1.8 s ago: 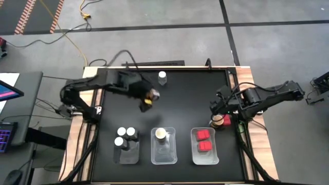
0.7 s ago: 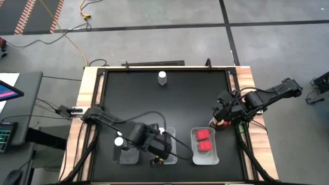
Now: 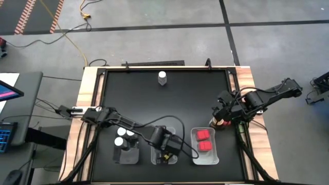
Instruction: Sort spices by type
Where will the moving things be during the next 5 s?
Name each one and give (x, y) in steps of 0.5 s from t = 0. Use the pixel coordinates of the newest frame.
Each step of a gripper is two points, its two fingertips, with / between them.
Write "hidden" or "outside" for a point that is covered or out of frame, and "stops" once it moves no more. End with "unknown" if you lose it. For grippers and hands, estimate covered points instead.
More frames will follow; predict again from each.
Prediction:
spice jar with pale gold lid: (164, 152) hidden hidden hidden hidden hidden hidden hidden (166, 145) stops

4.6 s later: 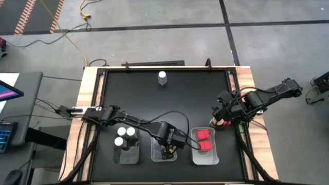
robot's left gripper: (164, 138)/(166, 150) (163, 136)/(166, 149) (161, 132)/(163, 145) (158, 124)/(161, 137) (162, 120)/(163, 133) (148, 111)/(150, 123) (126, 96)/(129, 106) (119, 92)/(122, 102) stops
robot's right gripper: (212, 107)/(220, 99) (212, 107)/(220, 99) (212, 107)/(220, 99) (211, 108)/(219, 99) (210, 108)/(218, 100) (208, 108)/(216, 100) (208, 105)/(217, 99) (217, 105)/(228, 101) (214, 111)/(225, 109) (214, 115)/(224, 112) (212, 116)/(224, 111)

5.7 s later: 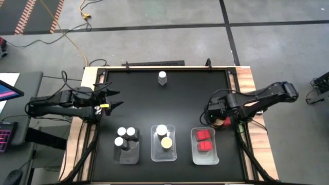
spice jar with copper lid: (216, 122) (216, 122) (216, 122) (216, 122) (212, 118) (201, 111) (183, 107) (175, 107) (172, 115) (169, 129) (167, 139)
robot's right gripper: (212, 120)/(223, 116) (213, 124)/(223, 118) (213, 124)/(223, 117) (214, 124)/(222, 117) (212, 121)/(220, 114) (202, 111)/(209, 104) (182, 107)/(188, 99) (172, 107)/(177, 98) (177, 107)/(181, 98) (179, 121)/(183, 109) (170, 148)/(172, 135)

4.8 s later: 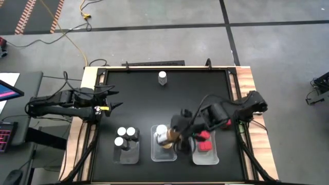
spice jar with copper lid: (167, 137) (167, 142) (166, 146) (167, 135) (168, 112) stops
robot's left gripper: (120, 93)/(123, 103) (118, 94)/(122, 104) (118, 94)/(122, 104) (119, 95)/(122, 104) (120, 96)/(124, 105) (124, 96)/(128, 105) (125, 97)/(129, 106) (131, 95)/(135, 105) (149, 96)/(152, 106) (168, 100)/(171, 110) (169, 104)/(172, 114)
robot's right gripper: (172, 140)/(174, 127) (169, 155)/(171, 142) (168, 155)/(171, 142) (168, 148)/(171, 135) (171, 111)/(178, 102) (168, 111)/(173, 102) (167, 114)/(171, 104) (172, 106)/(178, 94) (197, 105)/(205, 92) (203, 111)/(211, 100) (203, 111)/(211, 100)

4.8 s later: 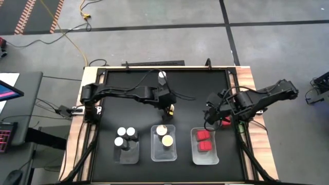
spice jar with copper lid: (169, 110) (169, 110) (169, 110) (168, 109) (166, 109) (157, 119) (154, 138) (153, 152) (156, 152) (158, 152) (159, 151)
robot's left gripper: (169, 103)/(172, 113) (169, 101)/(172, 111) (169, 104)/(173, 112) (170, 104)/(173, 111) (167, 101)/(169, 110) (157, 116)/(157, 127) (151, 137)/(149, 149) (157, 147)/(156, 159) (160, 148)/(160, 159) (161, 148)/(161, 159) (163, 146)/(162, 157)

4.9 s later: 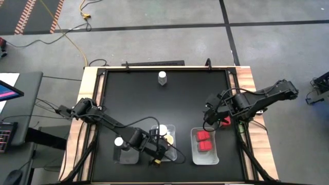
robot's left gripper: (163, 146)/(162, 157) (162, 146)/(161, 157) (162, 146)/(162, 157) (161, 145)/(161, 155) (160, 147)/(160, 157) (160, 146)/(160, 158) (160, 145)/(160, 158) (156, 140)/(156, 153) (147, 126)/(144, 140) (132, 126)/(127, 138) (125, 114)/(121, 127)
robot's right gripper: (203, 112)/(211, 101) (203, 112)/(211, 101) (202, 112)/(210, 101) (201, 112)/(209, 101) (201, 112)/(209, 101) (201, 112)/(209, 101) (200, 112)/(208, 101) (200, 112)/(208, 101) (195, 113)/(202, 103) (174, 113)/(182, 104) (154, 93)/(163, 84)

